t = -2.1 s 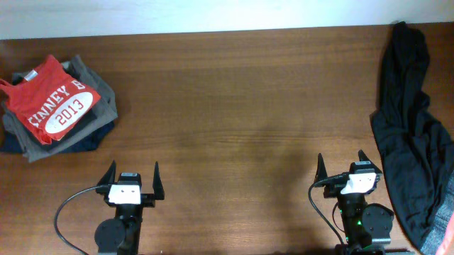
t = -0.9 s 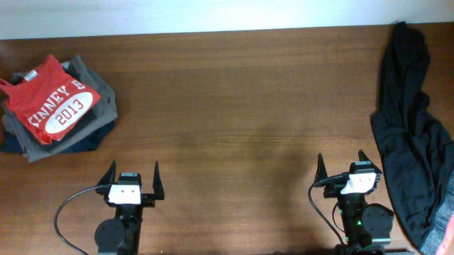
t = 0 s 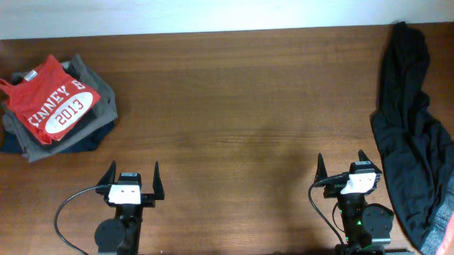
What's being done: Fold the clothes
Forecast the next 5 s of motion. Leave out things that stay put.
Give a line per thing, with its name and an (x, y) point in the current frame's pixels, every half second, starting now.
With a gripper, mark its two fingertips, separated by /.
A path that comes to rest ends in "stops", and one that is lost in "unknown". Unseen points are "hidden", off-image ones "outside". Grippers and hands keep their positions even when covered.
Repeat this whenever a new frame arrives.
black leggings with coral waistband: (414, 145) (414, 145) (414, 145) (414, 145) (414, 145) (414, 145) (414, 145) (405, 142) (364, 132) (330, 131) (296, 131)
robot's left gripper: (117, 162)/(156, 163) (117, 162)/(156, 162) (106, 151)/(149, 152) (126, 141)/(164, 144) (134, 141)/(170, 146) (136, 141)/(172, 146) (136, 140)/(172, 146) (135, 137)/(171, 144) (131, 129)/(168, 135) (136, 129)/(173, 136) (158, 149)/(188, 153)
robot's right gripper: (321, 154)/(359, 152) (319, 155)/(356, 152) (332, 157)/(371, 157) (334, 148)/(374, 154) (377, 158)/(410, 181) (379, 179)/(408, 202) (389, 175)/(406, 188) (387, 182)/(387, 182) (284, 126)/(284, 126) (309, 96)/(323, 100) (385, 106)/(408, 119)

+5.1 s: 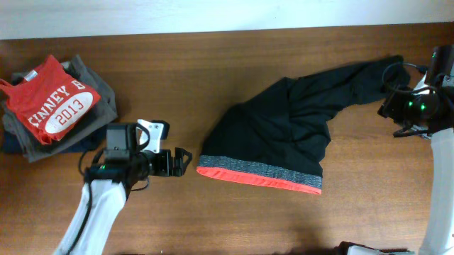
black leggings with coral waistband: (289, 130) (289, 130) (260, 115) (237, 105) (231, 105) (229, 107) (222, 112) (217, 116) stops
robot's left gripper: (164, 155)/(192, 157) (195, 167)/(212, 168) (201, 151)/(202, 151) (137, 113)/(164, 103) (156, 157)/(182, 150) (174, 156)/(180, 155) (154, 173)/(154, 173) (133, 175)/(133, 175) stops
robot's right gripper: (385, 106)/(408, 119) (385, 106)/(408, 119) (384, 107)/(408, 119) (384, 107)/(408, 119) (384, 107)/(407, 120) (384, 108)/(407, 120) (383, 107)/(408, 120) (353, 110)/(375, 119) (341, 102)/(361, 109) (340, 109)/(355, 114) (347, 112)/(363, 117)

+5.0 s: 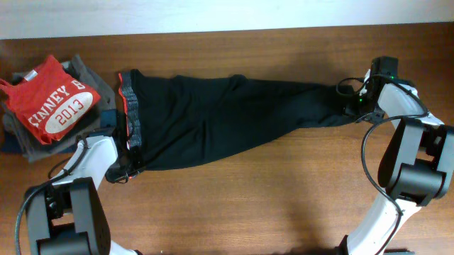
black leggings with coral waistband: (219, 117) (221, 118) (233, 128) (243, 138) (247, 141) (248, 143) (248, 143) (251, 140) (254, 137) stops
robot's right gripper: (347, 112)/(363, 117) (359, 122)/(360, 122) (411, 139)/(411, 140) (405, 158)/(406, 159) (394, 146)/(411, 159) (362, 117)/(379, 127) (357, 120)/(364, 124) (377, 95)/(377, 95) (387, 77)/(403, 85) (379, 85)/(396, 93) (370, 94)/(383, 101)

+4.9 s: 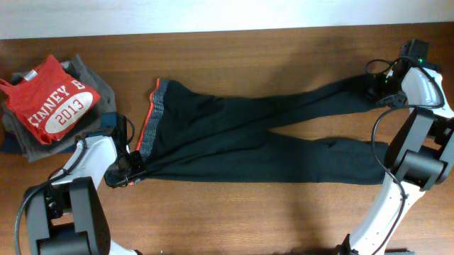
black leggings with coral waistband: (254, 137) (255, 137) (260, 139) (260, 139) (260, 139) (260, 139) (260, 140) (260, 141) (260, 151) (256, 149) (260, 145)
robot's left gripper: (133, 179)/(133, 179) (133, 179)/(133, 179) (133, 179)/(133, 179) (134, 178)/(134, 178) (136, 176)/(136, 176) (136, 176)/(136, 176) (136, 176)/(136, 176) (129, 165)/(129, 165) (118, 154)/(118, 154) (131, 134)/(131, 134) (140, 122)/(140, 122)
robot's right gripper: (370, 94)/(384, 101) (376, 108)/(383, 111) (390, 119)/(400, 125) (409, 98)/(427, 110) (370, 157)/(385, 169) (363, 184)/(373, 195) (369, 187)/(369, 187) (402, 188)/(403, 188) (413, 181)/(413, 181) (394, 152)/(394, 152) (387, 128)/(387, 128)

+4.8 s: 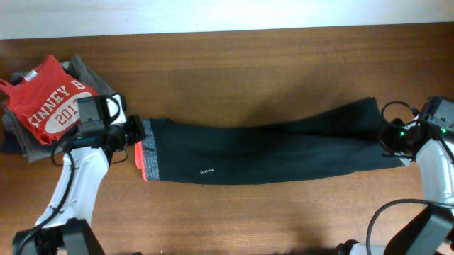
black leggings with coral waistband: (262, 149) (255, 140) (255, 138) (255, 138) (255, 137) (255, 137) (254, 137) (254, 137) (239, 140) (230, 141) (222, 142)
robot's left gripper: (142, 127)/(142, 127) (137, 120)/(137, 120) (142, 116)/(142, 116) (128, 125)/(156, 114) (132, 145)/(161, 134) (133, 149)/(161, 138) stops
robot's right gripper: (383, 139)/(383, 139) (390, 125)/(390, 125) (386, 116)/(386, 117) (372, 110)/(390, 126) (384, 128)/(403, 144) (375, 136)/(395, 150) (378, 130)/(389, 137) (378, 135)/(378, 135) (324, 114)/(324, 114) (266, 129)/(266, 129) (242, 138)/(242, 137)

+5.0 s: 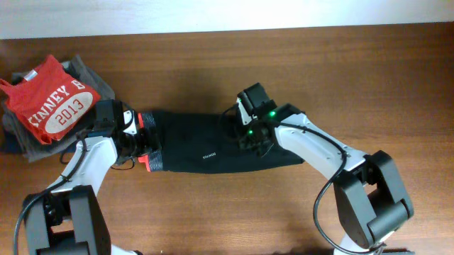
black leggings with coral waistband: (222, 142) (222, 142) (222, 142) (222, 142) (227, 145) (208, 145) (194, 142) (207, 144) (215, 145) stops
robot's left gripper: (133, 152)/(162, 141) (133, 152)/(162, 140) (133, 146)/(161, 135) (138, 144)/(165, 133) (164, 142)/(166, 142) (143, 143)/(145, 142) (140, 119)/(142, 118) (204, 122)/(206, 123) (224, 128)/(226, 128) (219, 128)/(221, 128) (215, 126)/(216, 126)
robot's right gripper: (242, 138)/(242, 137) (235, 141)/(247, 137) (244, 133)/(259, 128) (250, 131)/(266, 127) (251, 132)/(266, 128) (282, 124)/(296, 123) (304, 124)/(318, 125) (305, 128)/(319, 129) (303, 129)/(317, 130) (283, 133)/(289, 132) (269, 142)/(274, 142)

